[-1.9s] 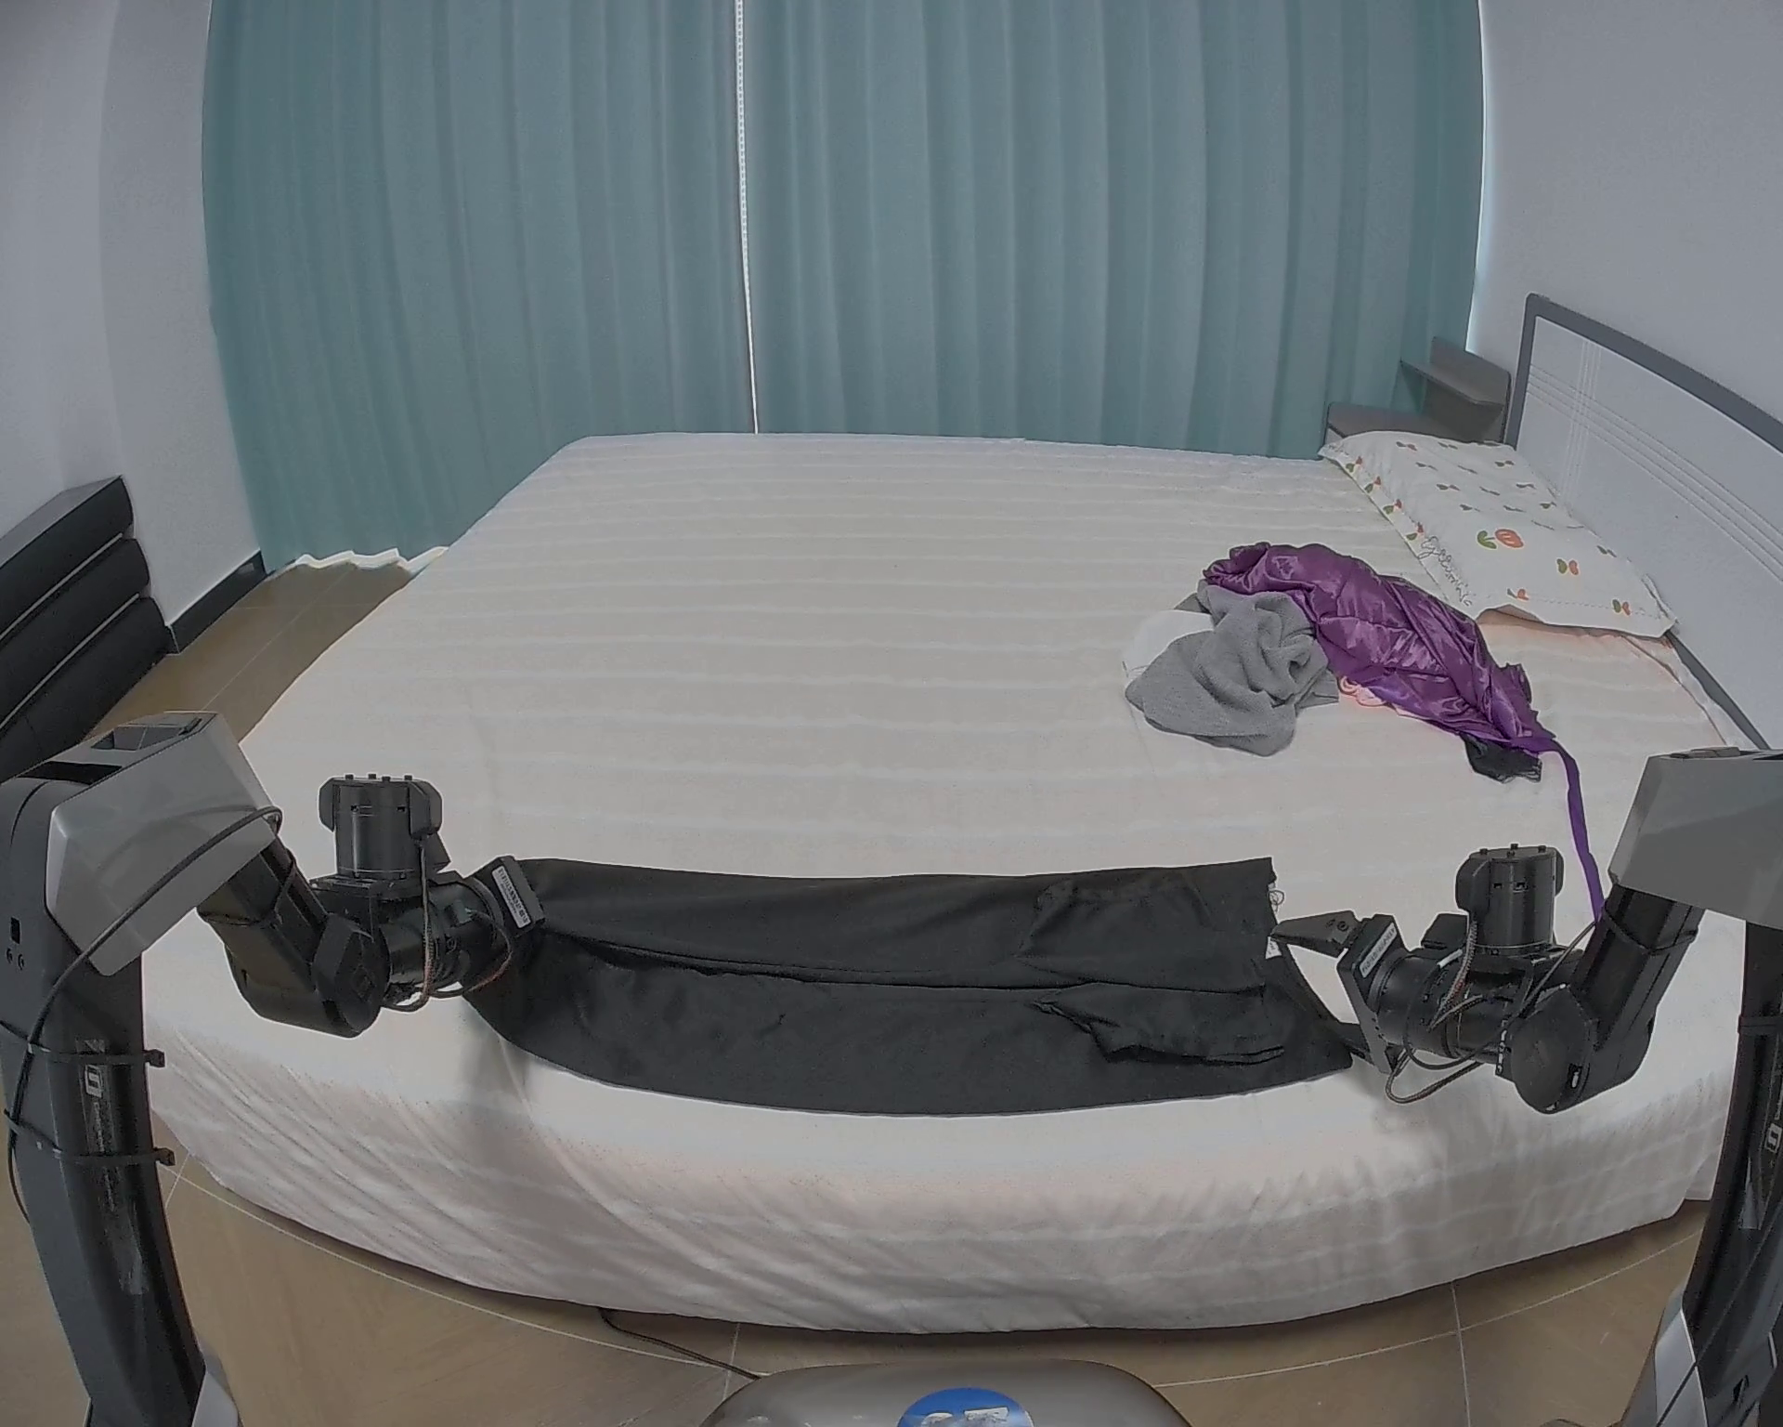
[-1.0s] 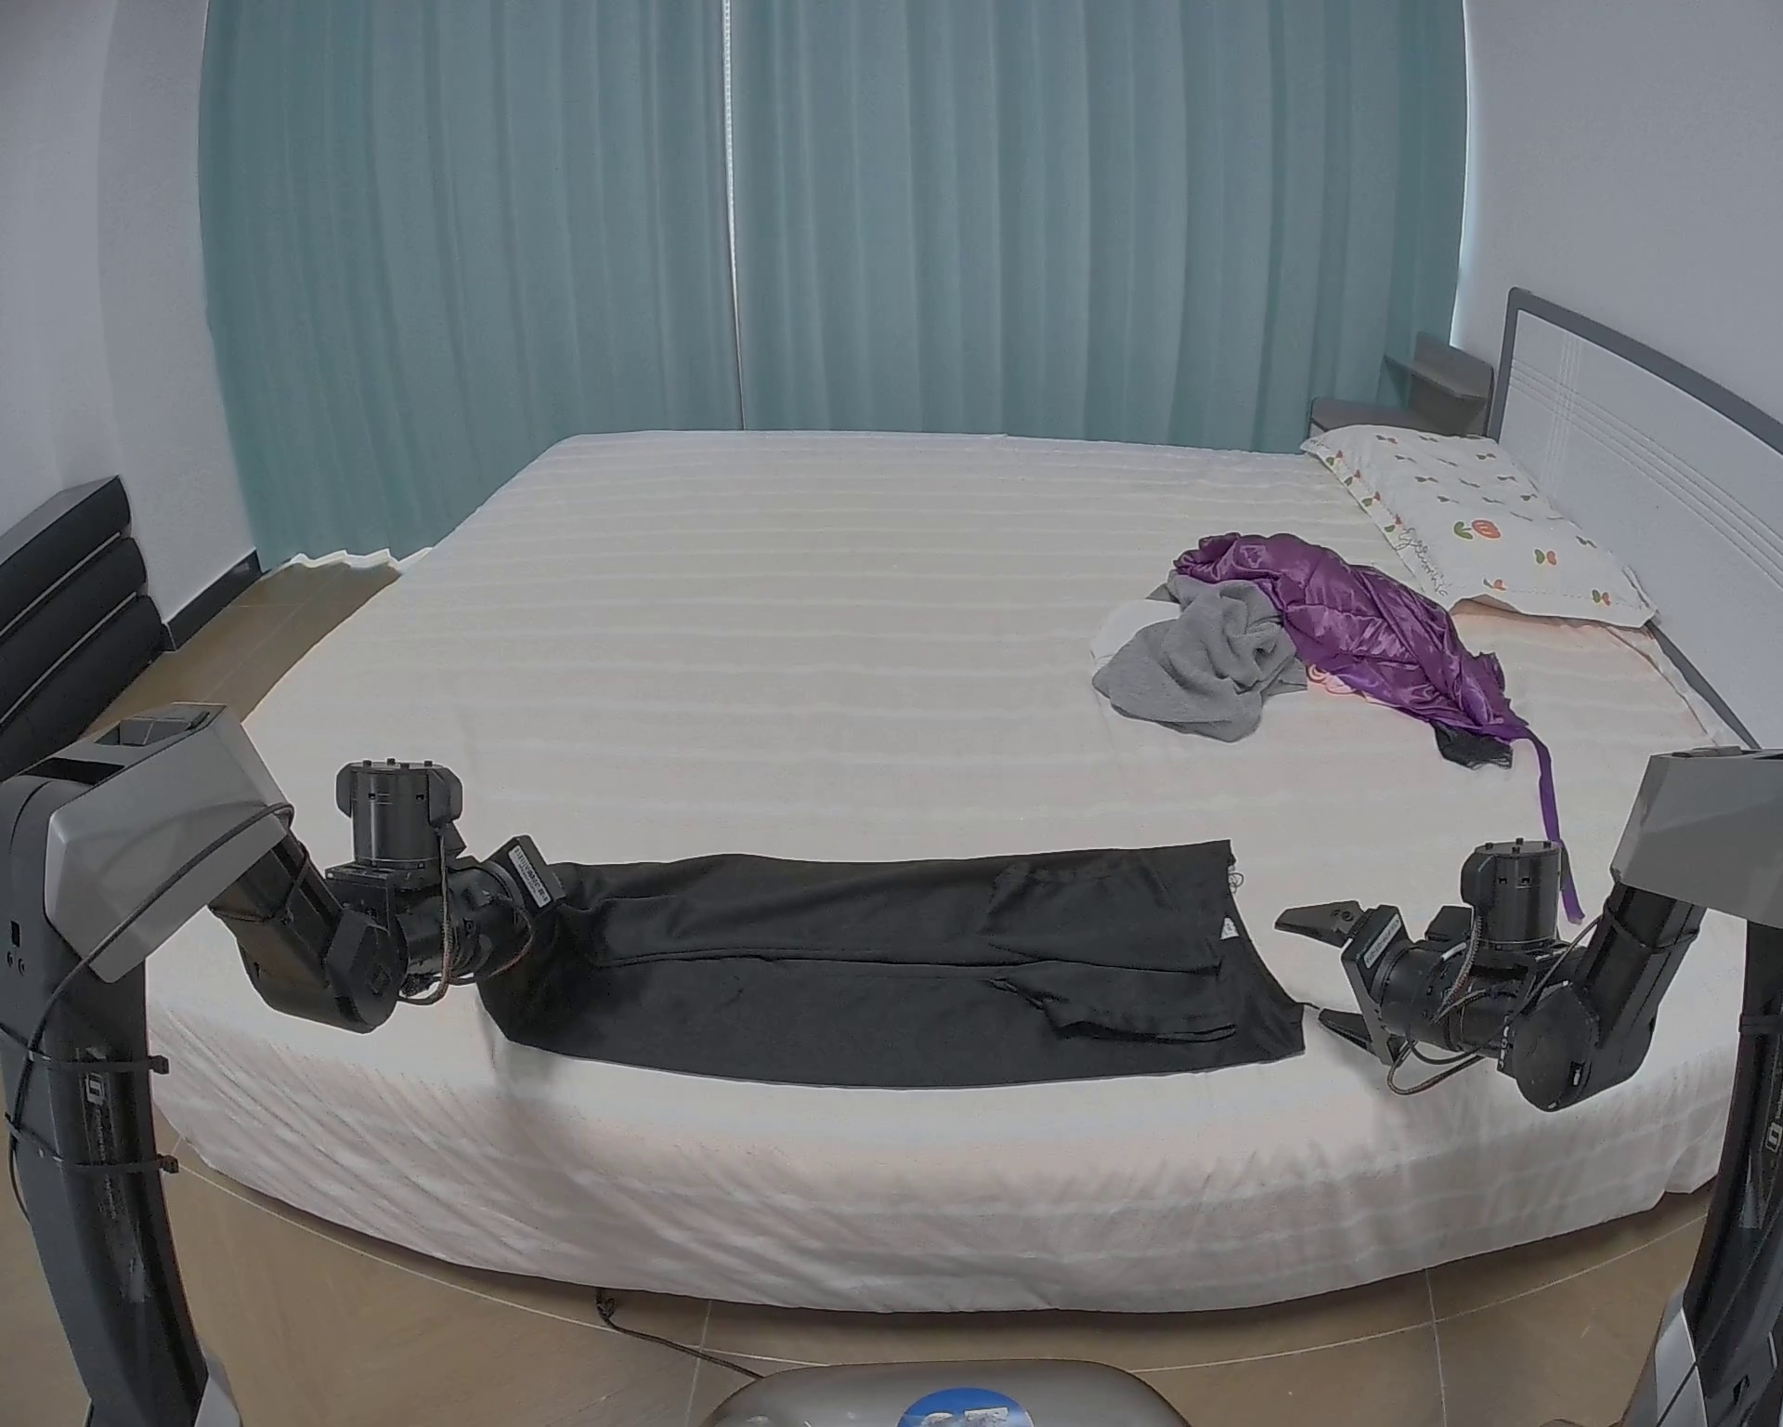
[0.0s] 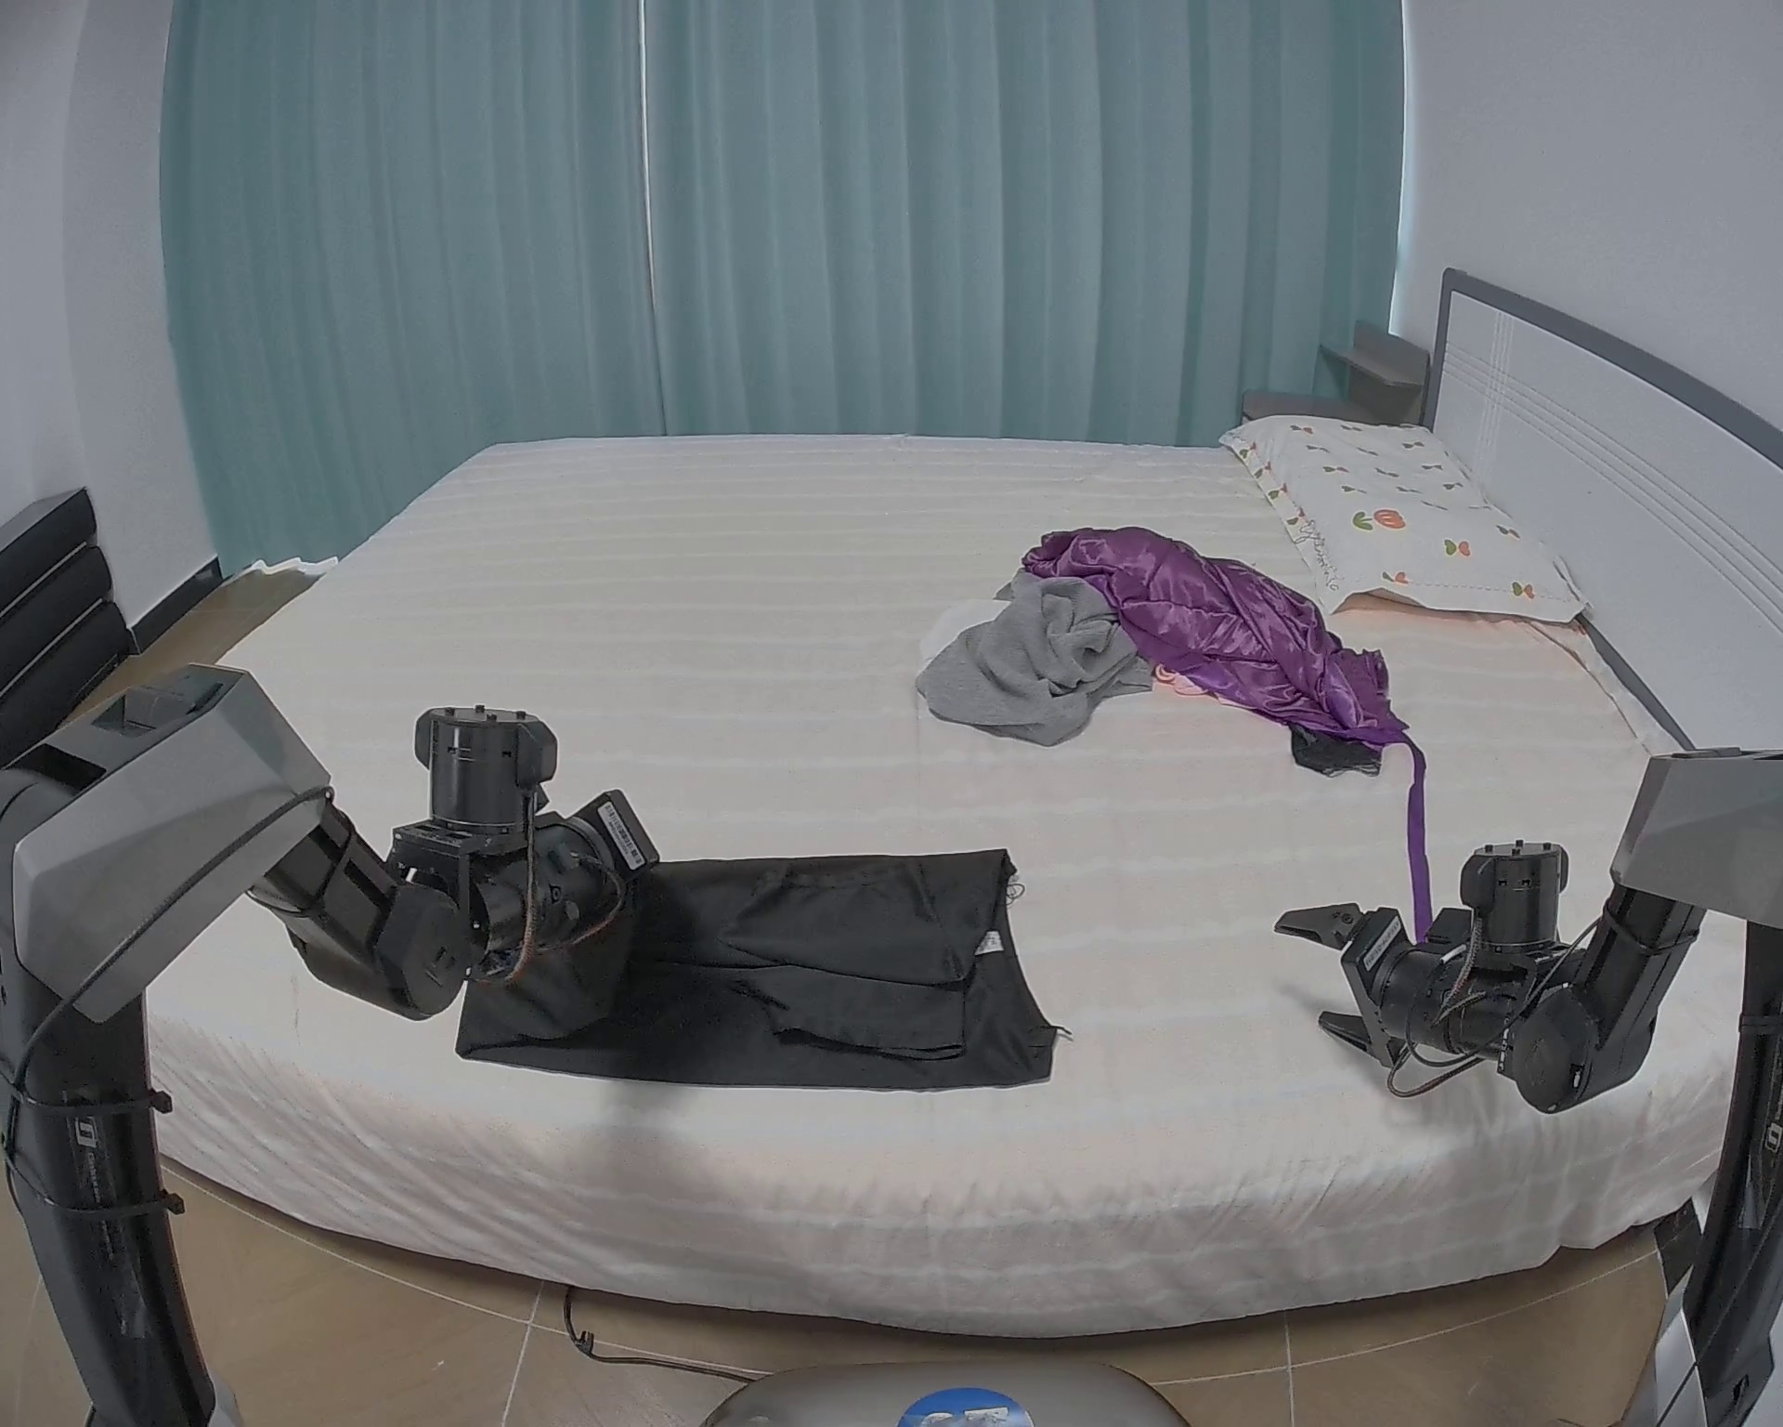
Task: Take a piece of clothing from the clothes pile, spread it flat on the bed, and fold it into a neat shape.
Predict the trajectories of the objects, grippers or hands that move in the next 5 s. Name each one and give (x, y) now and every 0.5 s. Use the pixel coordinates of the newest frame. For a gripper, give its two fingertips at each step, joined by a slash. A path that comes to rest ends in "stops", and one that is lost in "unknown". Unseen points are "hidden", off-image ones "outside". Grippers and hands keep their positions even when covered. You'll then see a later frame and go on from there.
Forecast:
black trousers: (758, 970) (706, 978) (685, 984) (685, 987) (710, 986) (750, 984) (828, 988) (932, 994) (953, 997) stops
robot's left gripper: (634, 845)/(642, 839) (723, 874)/(733, 869) (729, 913)/(813, 874) (700, 908)/(808, 846) (599, 925)/(682, 837) (587, 962)/(653, 864) (586, 985)/(652, 889) stops
robot's right gripper: (1284, 926)/(1325, 1017) (1283, 930)/(1325, 1021) (1281, 934)/(1324, 1024) (1280, 934)/(1323, 1024) (1279, 936)/(1322, 1025) (1279, 938)/(1322, 1027) (1281, 932)/(1323, 1021) (1223, 919)/(1272, 1008) (1001, 941)/(1082, 1020) (936, 908)/(1027, 984) (1123, 827)/(1194, 904)

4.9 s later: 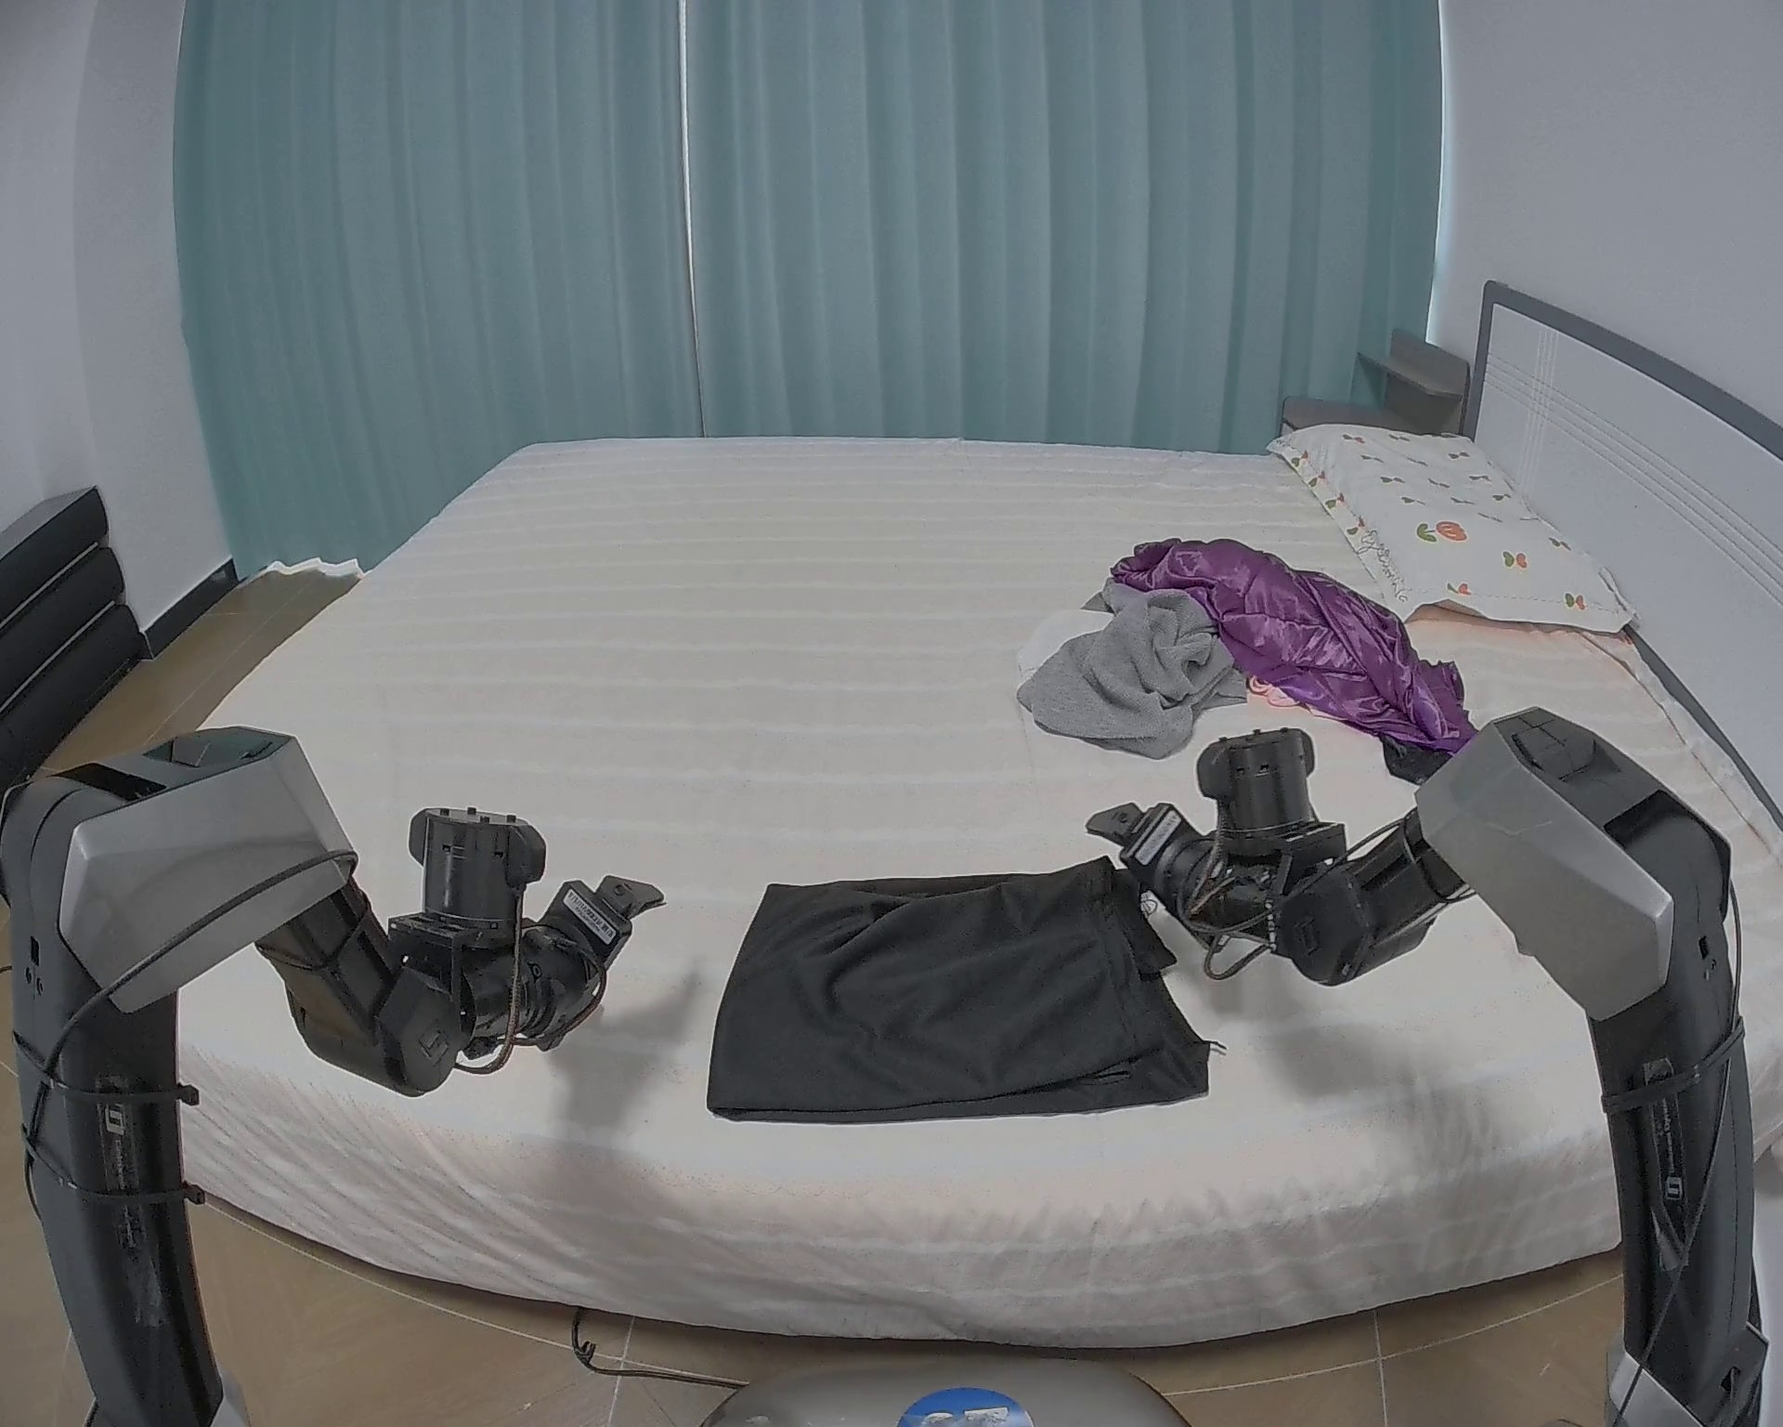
robot's right gripper: (1094, 830)/(1168, 907) (1115, 809)/(1186, 876) (1025, 836)/(1107, 884) (1105, 862)/(1109, 864) (1103, 846)/(1175, 890) (1114, 919)/(1188, 975) (1106, 1000)/(1149, 1025) (1167, 1041)/(1172, 1043) (1162, 1031)/(1206, 1054) (1111, 878)/(1192, 927) (1133, 884)/(1138, 886)

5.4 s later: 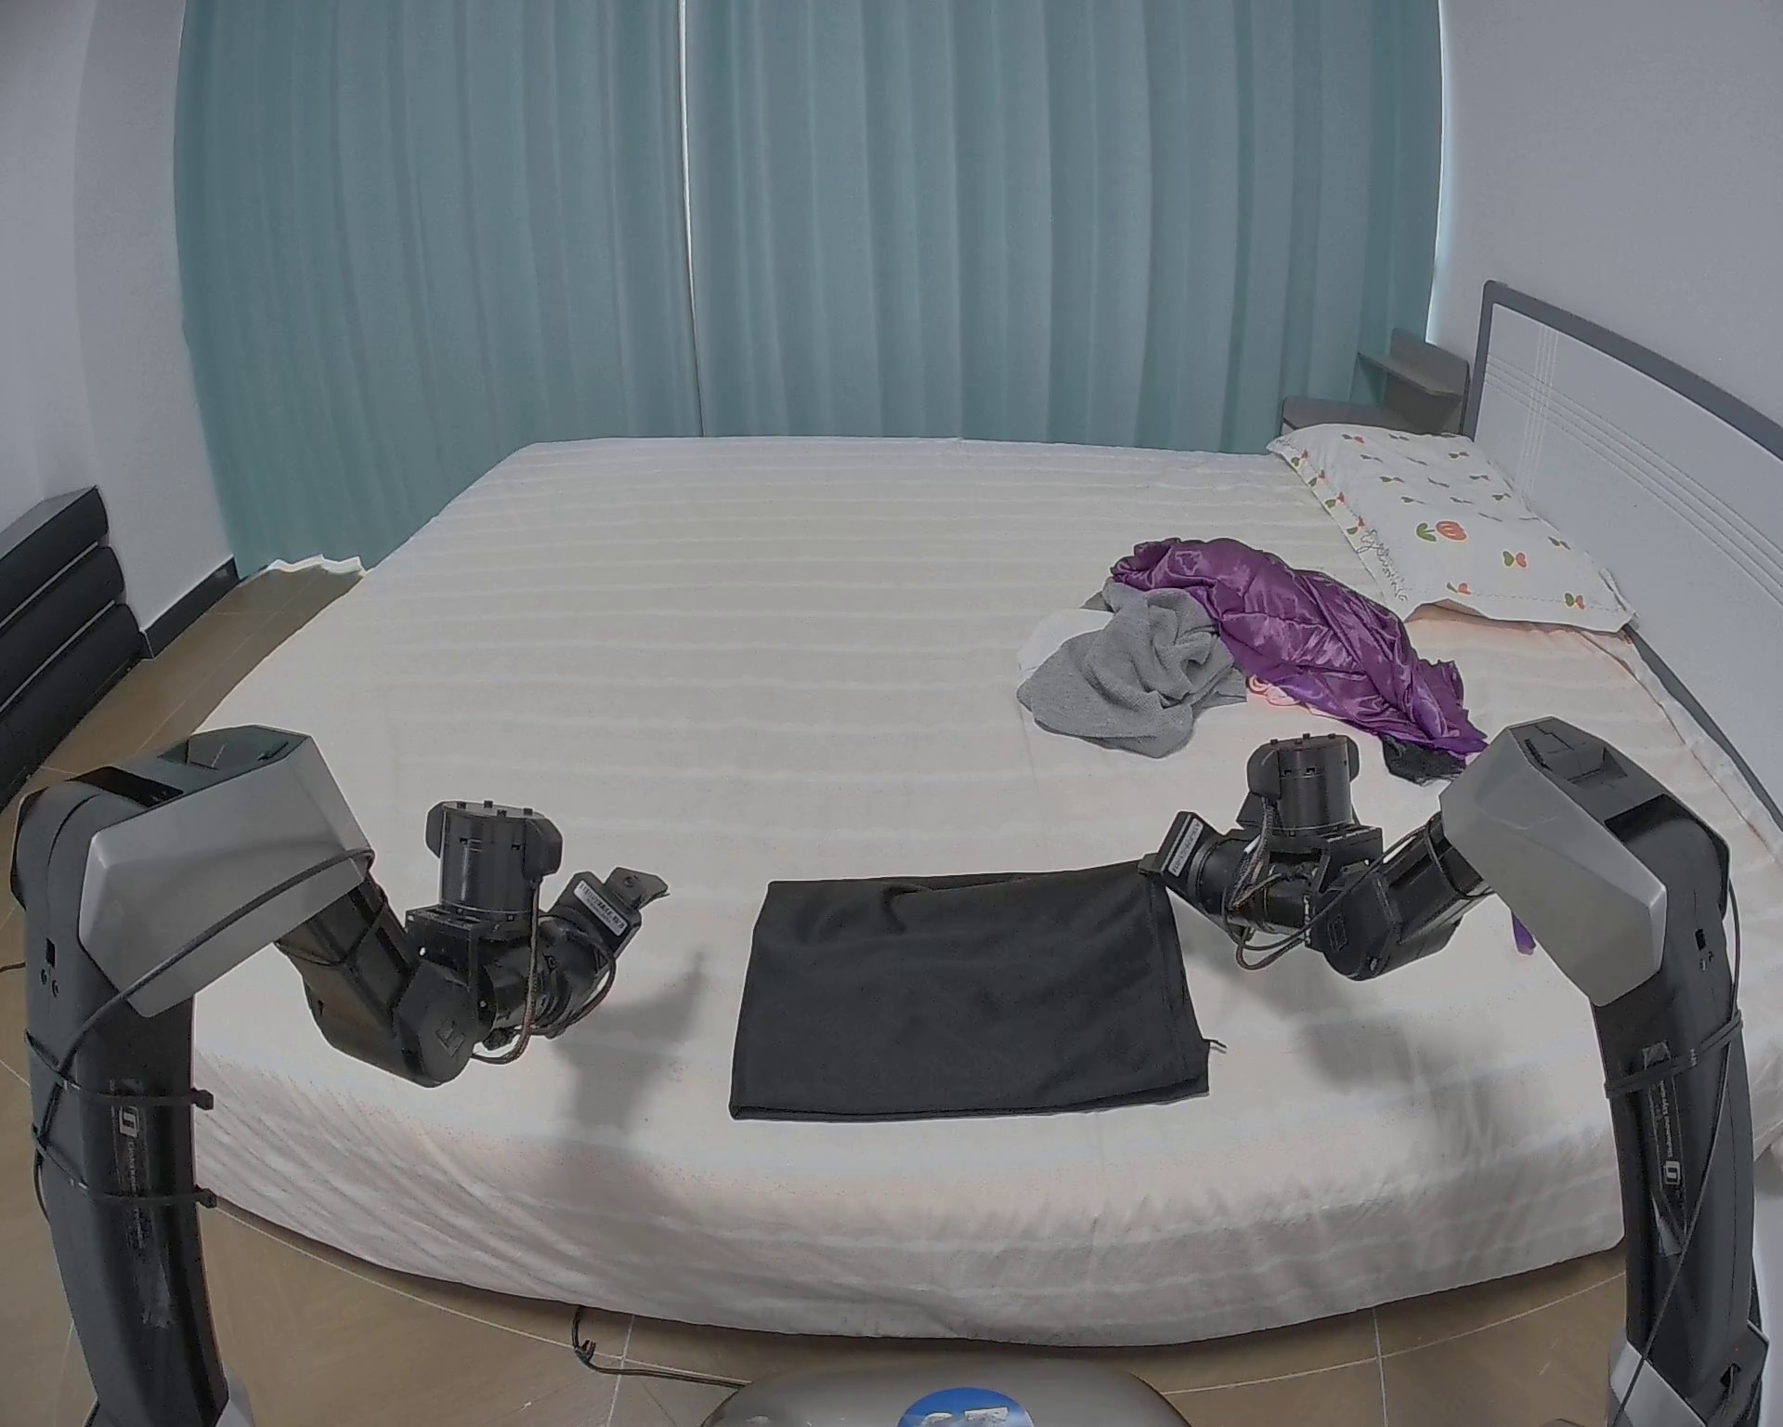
black trousers: (967, 995) (976, 989) (978, 989) (977, 989) (972, 987) (972, 987) (972, 987) (949, 987) (915, 995) stops
robot's left gripper: (591, 979)/(659, 887) (680, 918)/(764, 837) (762, 924)/(850, 852) (774, 878)/(780, 873) (760, 884)/(768, 877) (699, 921)/(780, 841) (691, 984)/(769, 885) (696, 990)/(772, 888) (667, 957)/(749, 871) (643, 970)/(724, 891) (682, 964)/(714, 938)
robot's right gripper: (1149, 866)/(1153, 869) (1167, 854)/(1171, 857) (1169, 860)/(1173, 863) (1169, 855)/(1173, 859) (1167, 857)/(1179, 867) (1167, 816)/(1230, 892) (1255, 821)/(1293, 918) (1267, 853)/(1299, 955) (1260, 873)/(1292, 974) stops

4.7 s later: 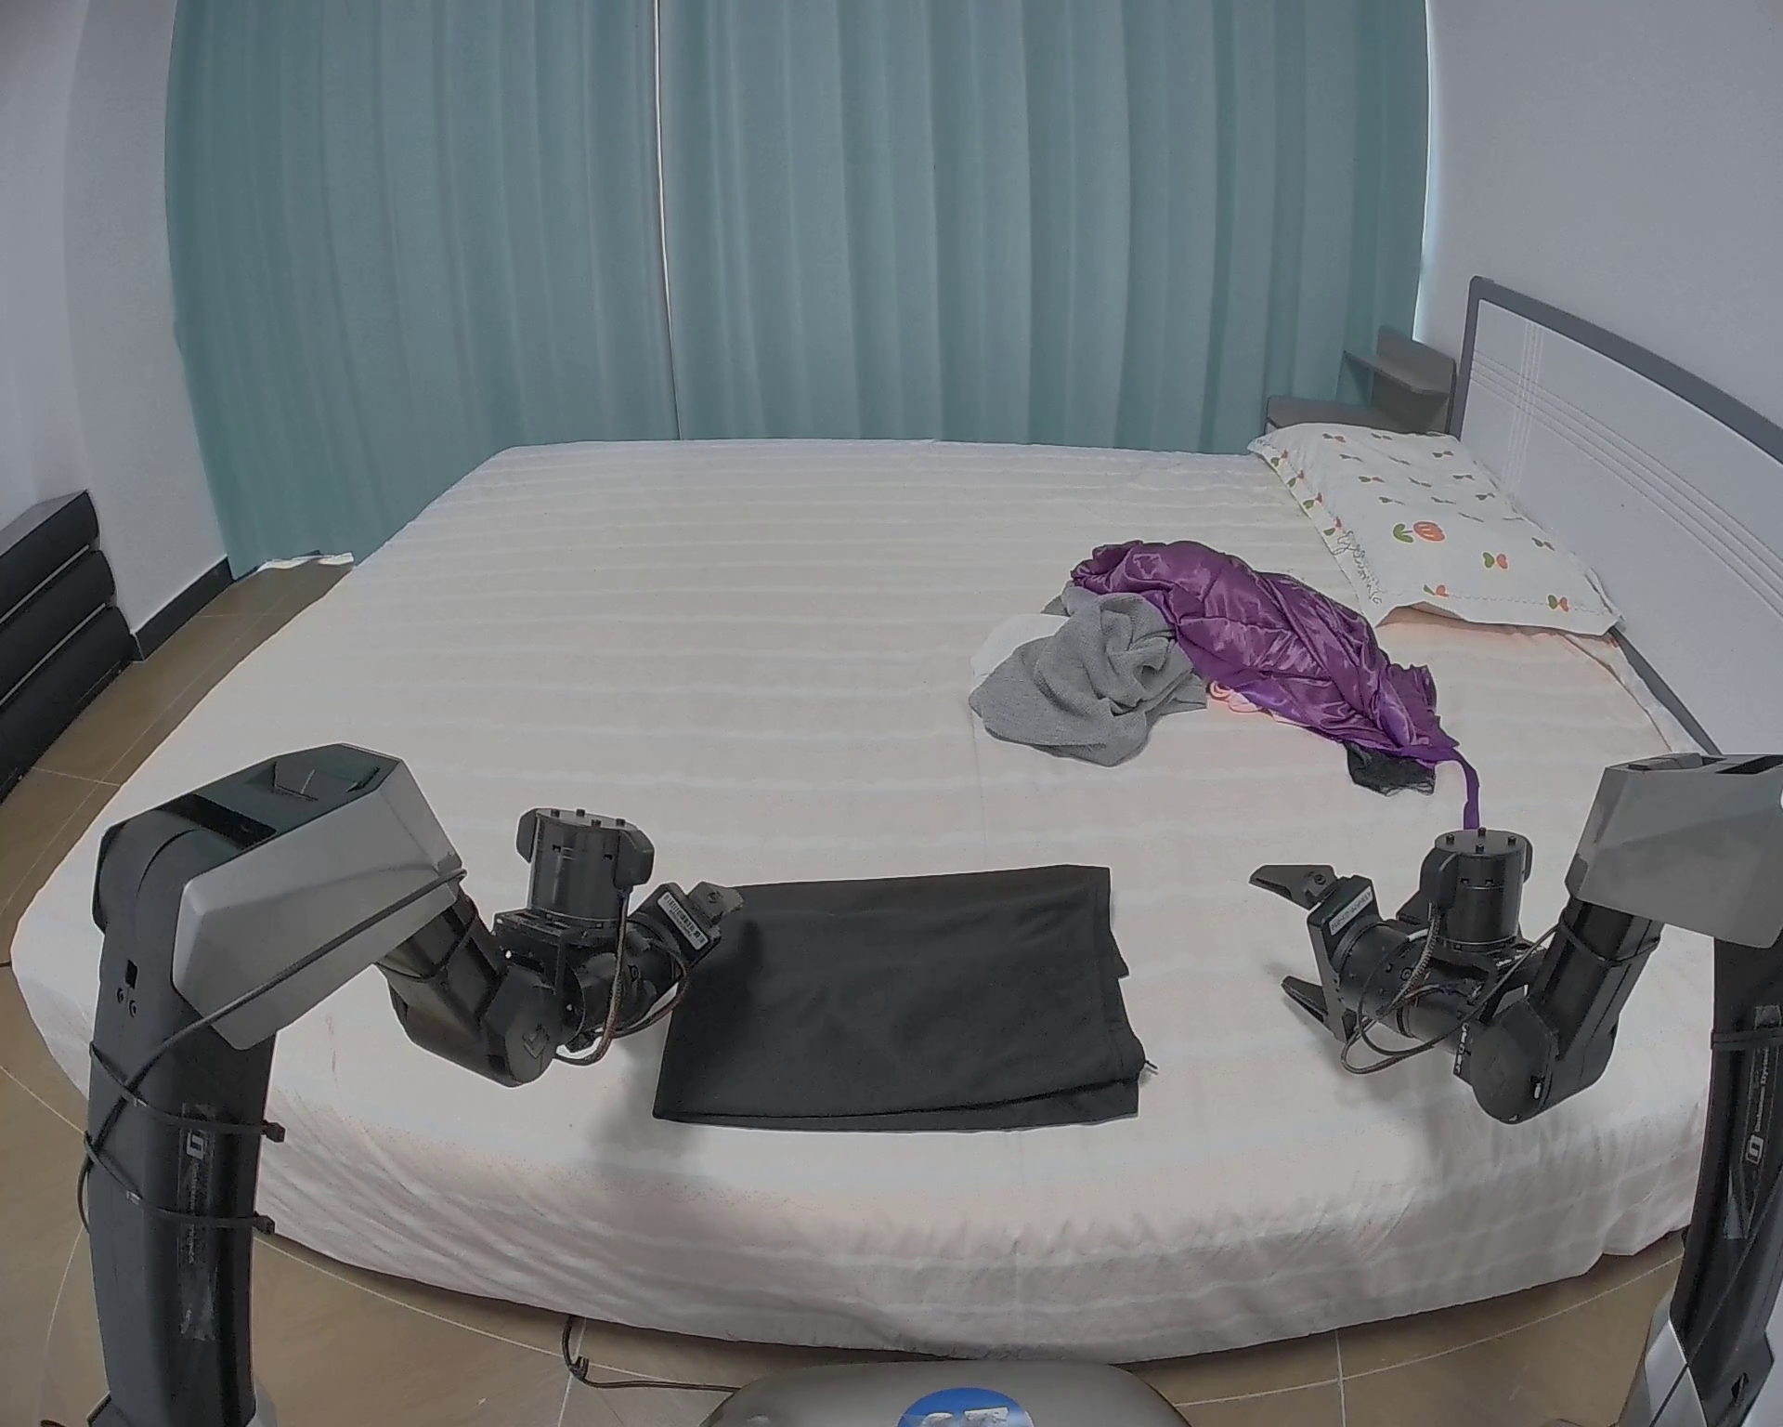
robot's left gripper: (650, 976)/(732, 898) (694, 959)/(699, 955) (695, 960)/(700, 956) (692, 964)/(697, 960) (678, 946)/(682, 942) (650, 925)/(654, 921) (641, 916)/(646, 912) (646, 918)/(650, 913) (645, 932)/(663, 912) (604, 969)/(676, 882) (536, 882)/(601, 779)
robot's right gripper: (1259, 880)/(1288, 982) (1258, 879)/(1288, 982) (1258, 879)/(1287, 981) (1254, 882)/(1284, 984) (1250, 881)/(1280, 982) (1249, 888)/(1279, 988) (1249, 888)/(1279, 989) (1245, 889)/(1276, 989) (1245, 889)/(1276, 989) (1248, 888)/(1278, 988) (1329, 794)/(1373, 889)

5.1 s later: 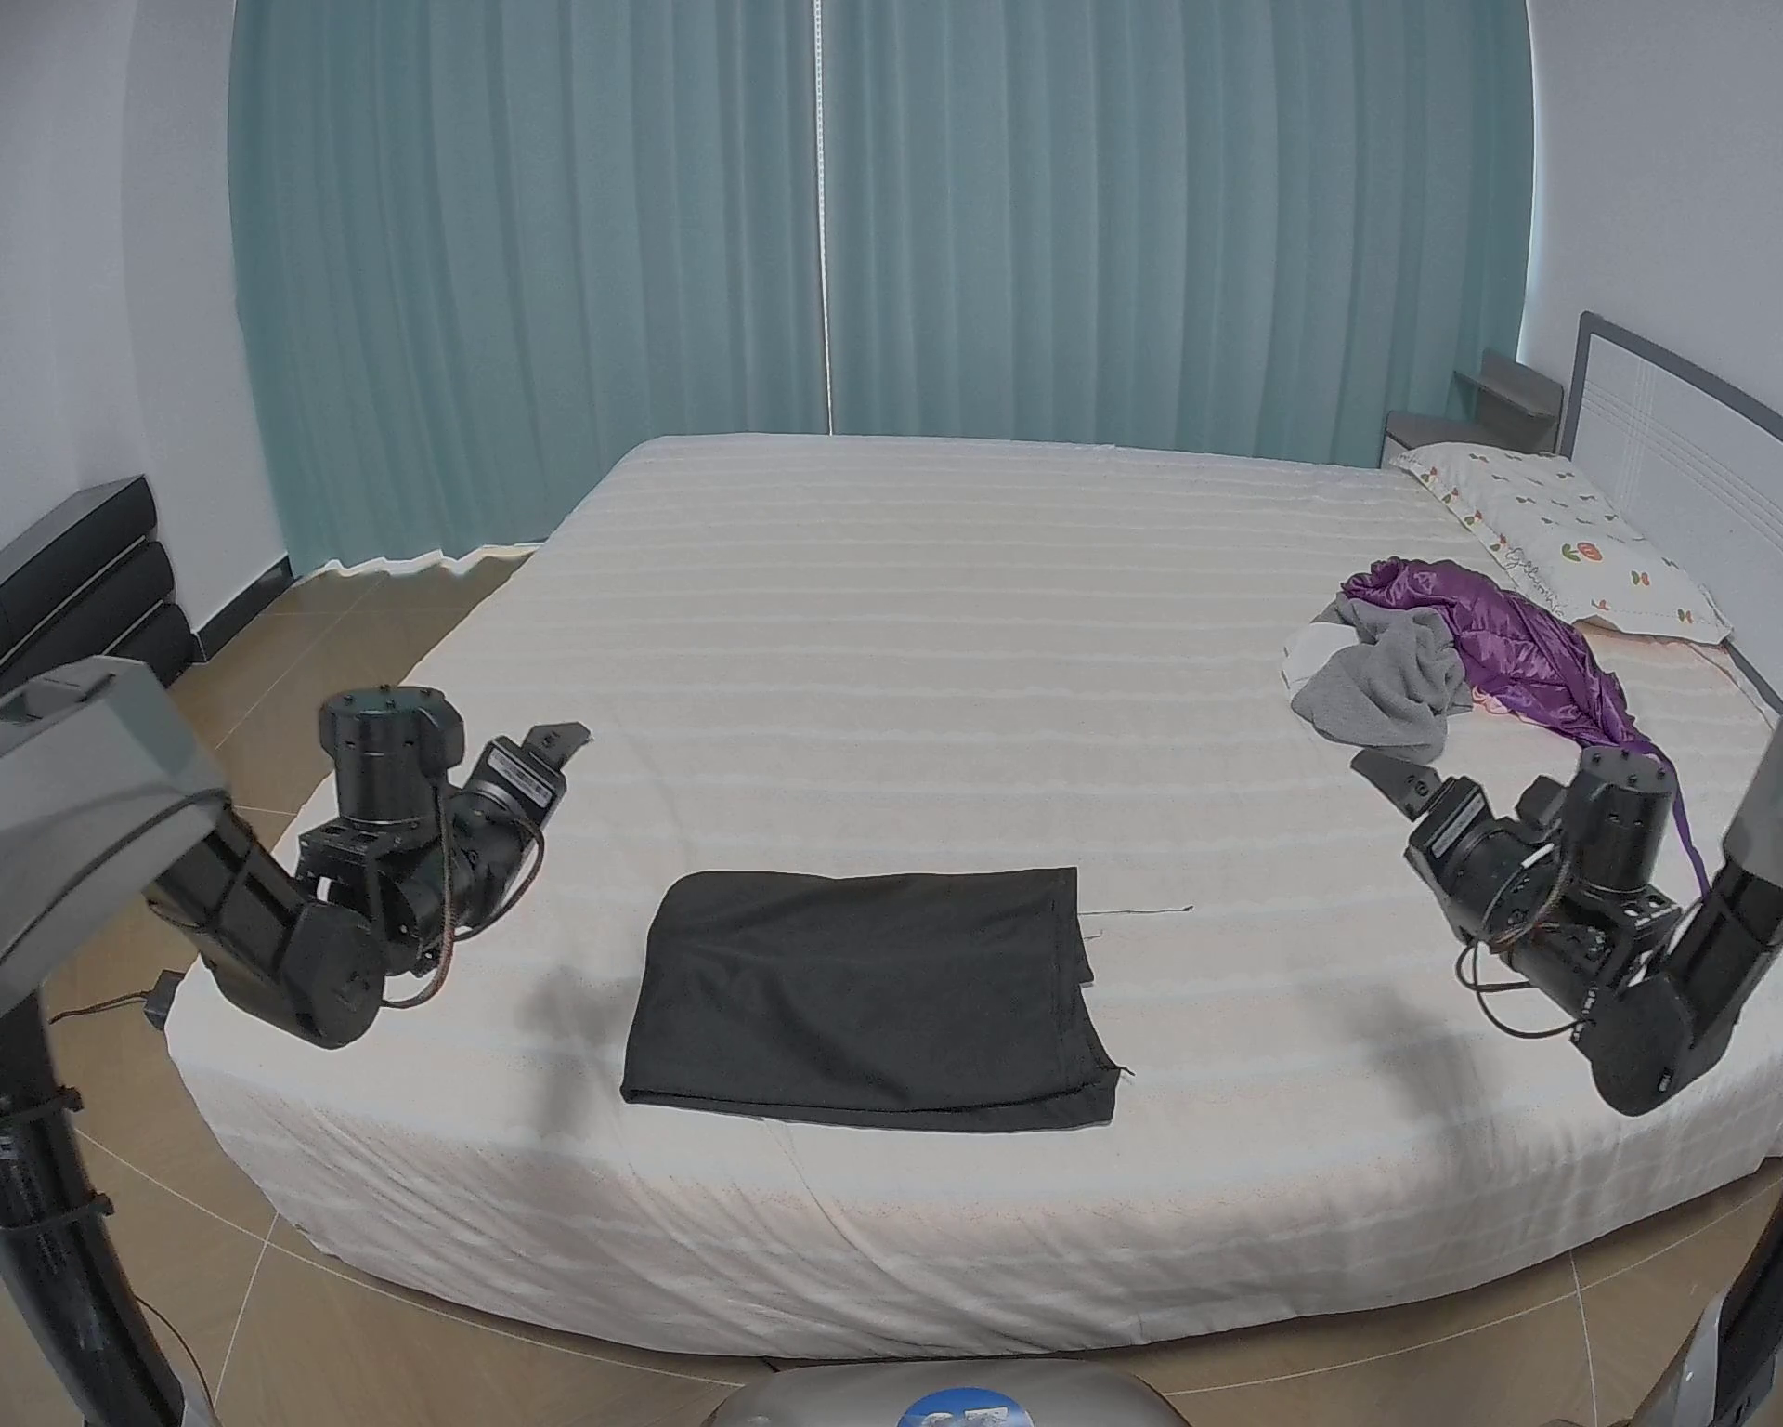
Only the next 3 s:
robot's left gripper: (514, 845)/(576, 736) (353, 746)/(429, 625) (125, 800)/(205, 708) outside outside/(28, 1112) (59, 1164)/(181, 1231) (94, 1190)/(223, 1267)
robot's right gripper: (1361, 766)/(1410, 856) (1573, 742)/(1631, 793) (1650, 1039)/(1721, 1000) (1742, 1142)/outside outside (1686, 1190)/outside (1688, 1186)/(1774, 1127)

